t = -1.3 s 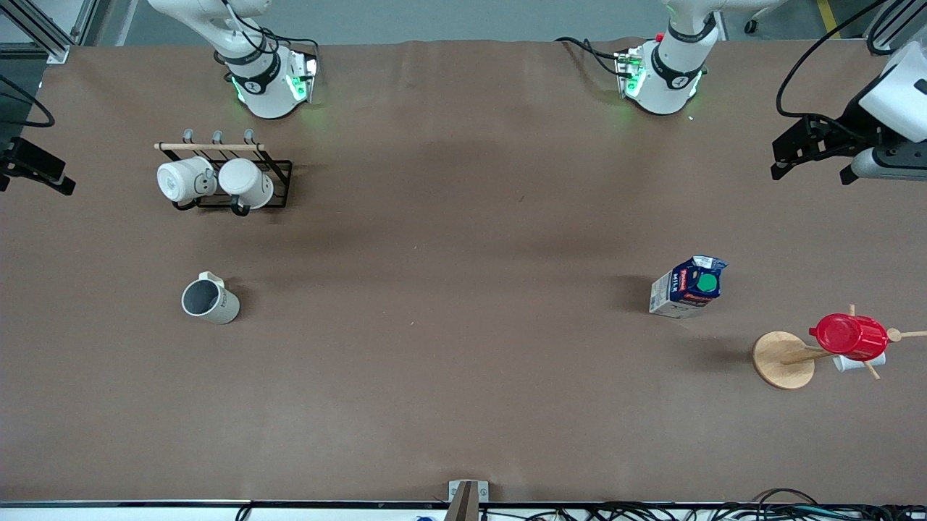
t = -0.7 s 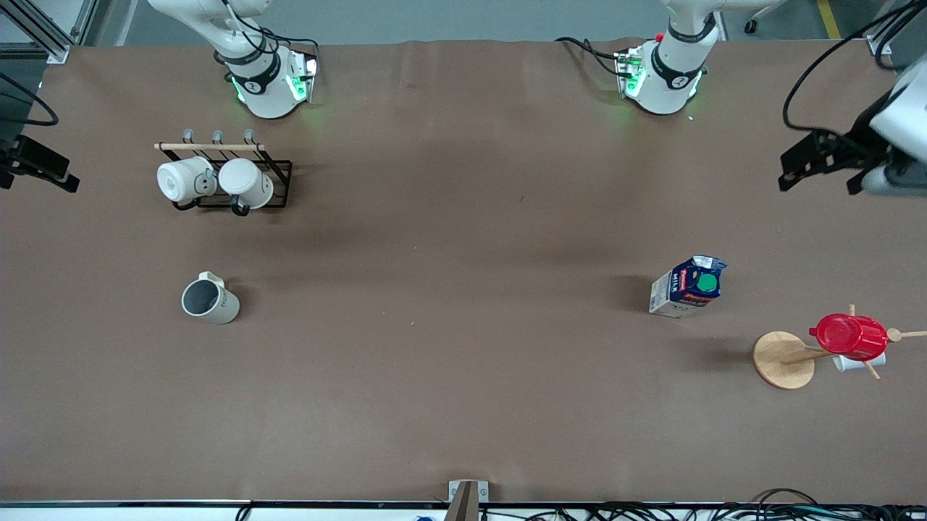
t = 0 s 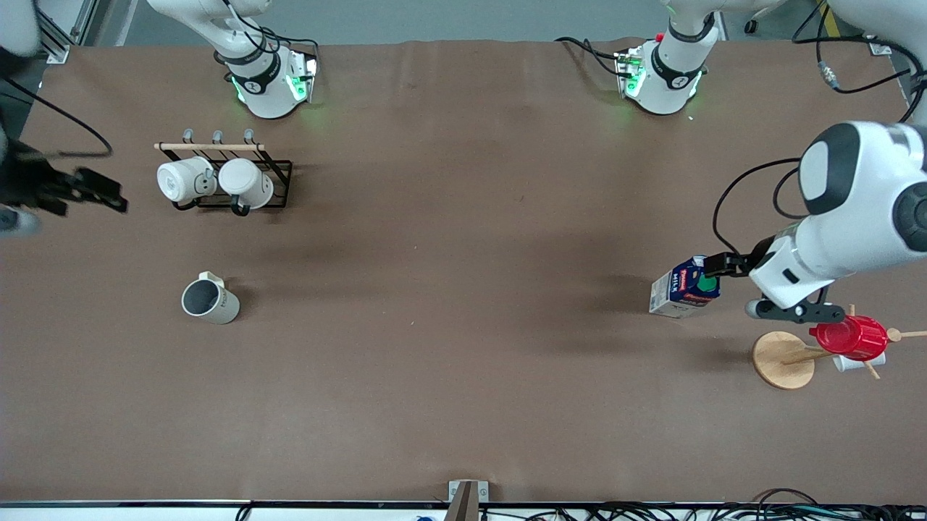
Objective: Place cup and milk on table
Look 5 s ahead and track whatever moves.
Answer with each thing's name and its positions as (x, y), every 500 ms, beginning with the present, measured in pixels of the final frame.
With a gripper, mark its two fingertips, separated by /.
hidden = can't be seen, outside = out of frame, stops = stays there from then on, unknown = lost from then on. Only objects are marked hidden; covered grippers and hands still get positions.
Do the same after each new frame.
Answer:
grey mug: (210, 300) (210, 300) (211, 300) (214, 299) (225, 295) (285, 288) (395, 278) (438, 286) stops
blue and white milk carton: (687, 287) (687, 287) (687, 287) (693, 292) (708, 292) (713, 285) (704, 281) (681, 279) (622, 280) (563, 279) (514, 275)
robot's left gripper: (708, 274)/(756, 277) (689, 275)/(733, 279) (690, 272)/(721, 275) (697, 277)/(713, 278) (725, 273)/(743, 275) (721, 264)/(740, 266) (713, 262)/(732, 264) (690, 263)/(710, 263) (630, 273)/(648, 272) (558, 259)/(575, 256) (500, 256)/(516, 253)
robot's right gripper: (71, 213)/(126, 210) (142, 292)/(186, 279) (163, 310)/(202, 294) (185, 304)/(204, 296) (197, 298)/(199, 298) (262, 288)/(264, 288) (375, 273)/(377, 274) (420, 281)/(422, 281) (427, 278)/(429, 279) (416, 277)/(439, 281) (345, 269)/(389, 279)

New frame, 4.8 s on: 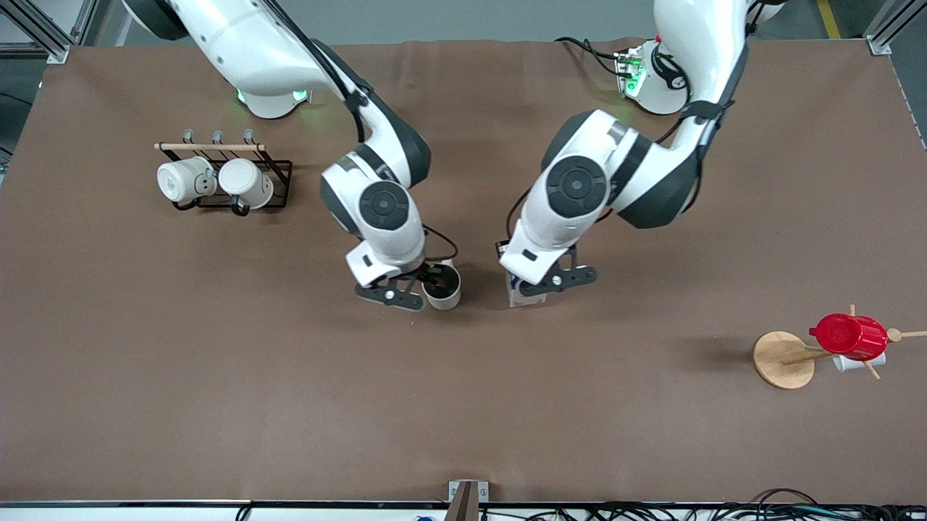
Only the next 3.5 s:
blue and white milk carton: (527, 276) (496, 272) (482, 273) stops
robot's left gripper: (519, 256)/(536, 253) (485, 252)/(501, 249) (473, 255)/(489, 252) (468, 259)/(486, 255) (455, 262)/(498, 254) (546, 261)/(598, 249) (720, 224)/(783, 211) (797, 175)/(862, 172)
robot's right gripper: (394, 275)/(432, 284) (230, 256)/(282, 268) (69, 211)/(128, 220) (47, 203)/(108, 210) (33, 185)/(96, 191) (36, 187)/(98, 192) (35, 187)/(98, 191) (22, 187)/(86, 191)

